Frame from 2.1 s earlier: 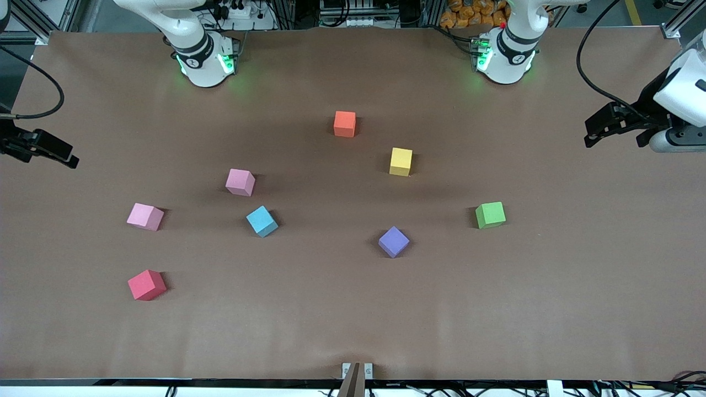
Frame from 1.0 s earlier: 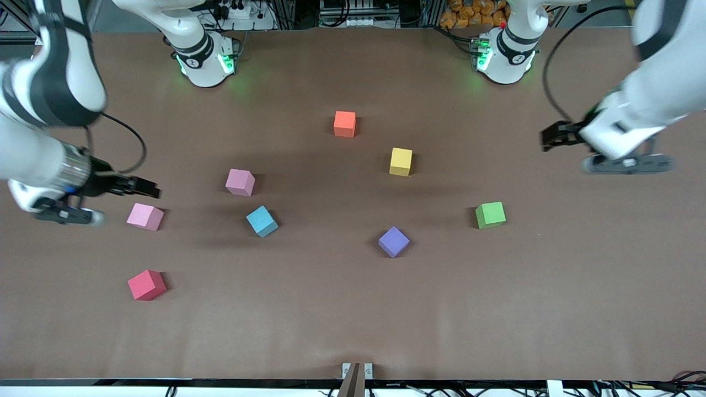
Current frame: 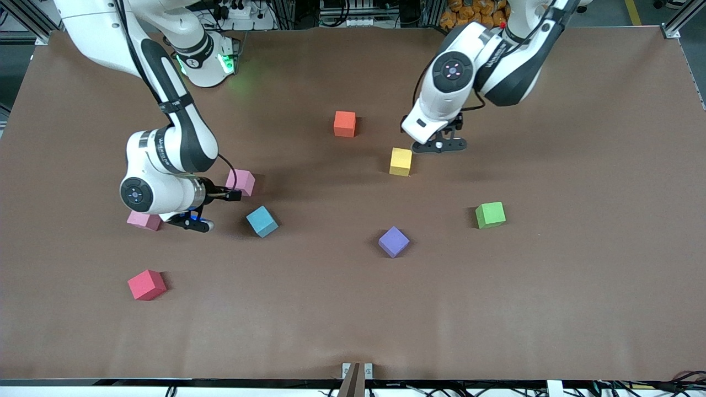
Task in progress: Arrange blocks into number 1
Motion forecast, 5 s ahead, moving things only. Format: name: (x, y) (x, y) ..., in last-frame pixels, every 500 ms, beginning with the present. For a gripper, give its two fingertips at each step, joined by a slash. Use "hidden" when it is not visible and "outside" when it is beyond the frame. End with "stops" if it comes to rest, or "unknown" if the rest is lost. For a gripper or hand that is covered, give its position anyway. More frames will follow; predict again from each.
pink block: (240, 182) (240, 182) (240, 182) (242, 181) (255, 175) (286, 163) (314, 152) (325, 150) (336, 148) stops
yellow block: (400, 162) (400, 162) (400, 162) (400, 162) (400, 162) (402, 163) (405, 162) (408, 158) (411, 154) (411, 148) (403, 129)
robot's left gripper: (410, 134)/(442, 131) (388, 136)/(418, 136) (388, 150)/(417, 154) (387, 153)/(415, 157) (386, 155)/(413, 158) (390, 158)/(417, 162) (394, 161)/(411, 162) (399, 159)/(417, 159) (402, 151)/(420, 150) (402, 147)/(421, 146) (397, 129)/(415, 128)
robot's right gripper: (211, 187)/(238, 193) (219, 180)/(245, 186) (222, 178)/(247, 184) (230, 177)/(250, 180) (238, 176)/(256, 176) (286, 152)/(303, 154) (313, 141)/(330, 143) (323, 140)/(340, 142) (328, 142)/(346, 143) (323, 144)/(349, 146) (273, 175)/(301, 175)

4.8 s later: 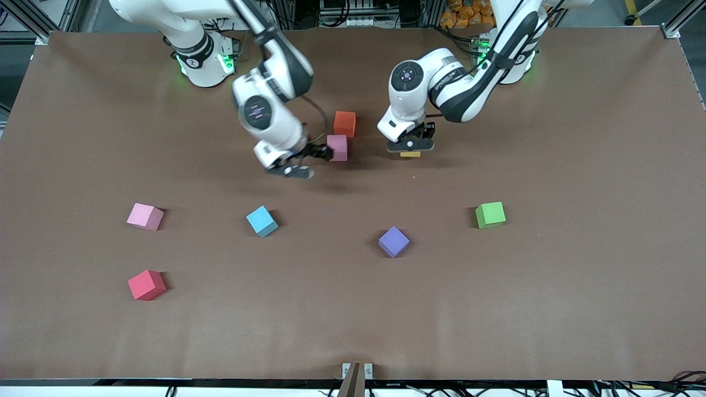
yellow block: (410, 144) (394, 110) (378, 80) (357, 84) (347, 97) (345, 101) (346, 105) (349, 111) stops
light blue block: (261, 222) (261, 222) (261, 222) (261, 222) (261, 223) (261, 223) (261, 223) (258, 225) (261, 223) (274, 213) (299, 196)
robot's left gripper: (401, 142)/(419, 141) (387, 105)/(405, 104) (365, 77)/(383, 76) (345, 77)/(362, 75) (337, 100)/(353, 98) (336, 102)/(352, 101) (338, 105)/(355, 105) (339, 111)/(359, 110) (338, 106)/(365, 104) (347, 133)/(376, 126) (436, 209)/(466, 196)
robot's right gripper: (301, 155)/(328, 158) (250, 197)/(278, 192) (241, 222)/(270, 210) (231, 236)/(259, 223) (246, 234)/(273, 221) (255, 231)/(281, 217) (254, 231)/(279, 217) (251, 233)/(267, 225) (253, 234)/(268, 226) (263, 222)/(278, 219) (292, 202)/(307, 200)

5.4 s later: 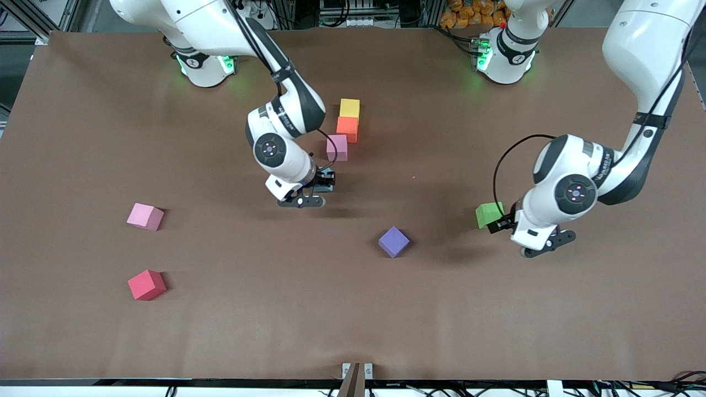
light blue block: (322, 180) (331, 172) (335, 163) (335, 163) (335, 163) (335, 163) (335, 163) (335, 163) hidden hidden hidden
green block: (490, 215) (490, 215) (490, 215) (490, 215) (490, 215) (474, 212) (427, 201) (383, 195) (358, 195) (347, 192) (339, 187)
robot's left gripper: (496, 228)/(525, 215) (488, 224)/(516, 214) (478, 220)/(505, 211) (478, 219)/(506, 211) (477, 218)/(502, 211) (470, 216)/(488, 212) (417, 200)/(437, 196) (366, 197)/(385, 193) (347, 199)/(365, 196) (333, 193)/(351, 190) (329, 189)/(347, 186)
robot's right gripper: (314, 184)/(329, 184) (322, 175)/(337, 175) (328, 168)/(343, 168) (322, 170)/(346, 170) (270, 206)/(300, 200) (195, 244)/(228, 238) (143, 225)/(181, 220) (68, 188)/(109, 193) (56, 178)/(97, 184) (47, 174)/(87, 177) (55, 169)/(94, 172)

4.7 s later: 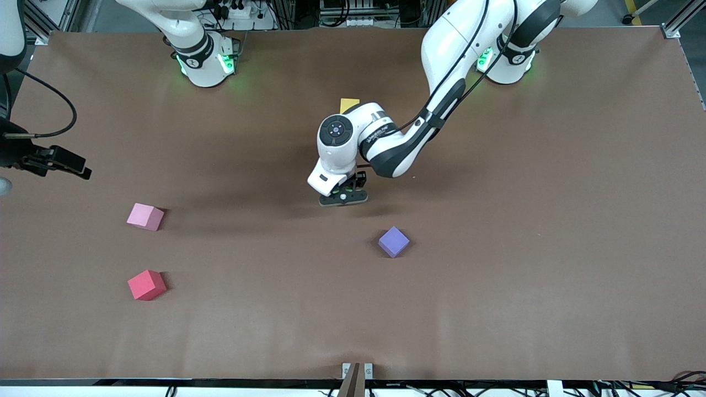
robot's left gripper: (331, 192)/(350, 190) (328, 187)/(346, 185) (328, 186)/(346, 184) (322, 183)/(348, 180) (322, 180)/(350, 176) (347, 191)/(379, 181) (444, 230)/(478, 215) (484, 213)/(521, 202) (543, 169)/(586, 160) (574, 138)/(620, 134) (582, 128)/(630, 125)
robot's right gripper: (49, 172)/(89, 175) (59, 167)/(98, 172) (67, 167)/(106, 170) (68, 157)/(107, 161) (66, 156)/(106, 160) (57, 159)/(96, 162) stops

